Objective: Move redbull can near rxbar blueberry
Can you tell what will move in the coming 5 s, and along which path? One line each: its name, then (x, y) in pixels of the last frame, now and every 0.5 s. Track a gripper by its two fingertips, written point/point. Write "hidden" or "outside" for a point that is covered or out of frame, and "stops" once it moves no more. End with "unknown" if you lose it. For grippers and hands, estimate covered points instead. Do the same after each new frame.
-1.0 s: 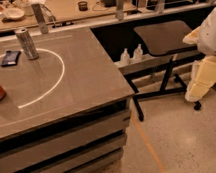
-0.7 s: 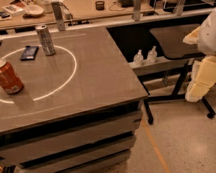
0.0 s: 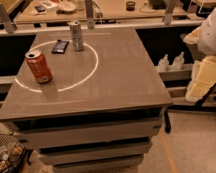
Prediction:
robot gripper: (191, 99)/(185, 40) (187, 90)/(185, 33) (184, 80)/(186, 26) (175, 56)/(185, 8) (159, 36)/(171, 0) (151, 39)/(163, 3) (129, 43)/(144, 10) (114, 45)/(130, 16) (99, 45)/(117, 19) (87, 43)/(106, 19) (77, 41)/(96, 19)

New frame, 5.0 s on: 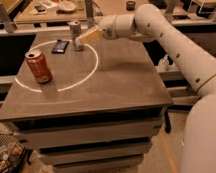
silver Red Bull can: (77, 36) (77, 36) (77, 36) (77, 36) (77, 36) (77, 36) (77, 35) (77, 34) (73, 33) (69, 34) (64, 35)
robot gripper: (77, 41)/(96, 19) (76, 41)/(95, 20) (75, 42)/(97, 22) (73, 42)/(99, 23) (71, 41)/(96, 24) (68, 40)/(91, 24) (70, 36)/(84, 26) (70, 34)/(79, 27) (66, 32)/(76, 25) (62, 34)/(71, 26) (58, 35)/(67, 27)

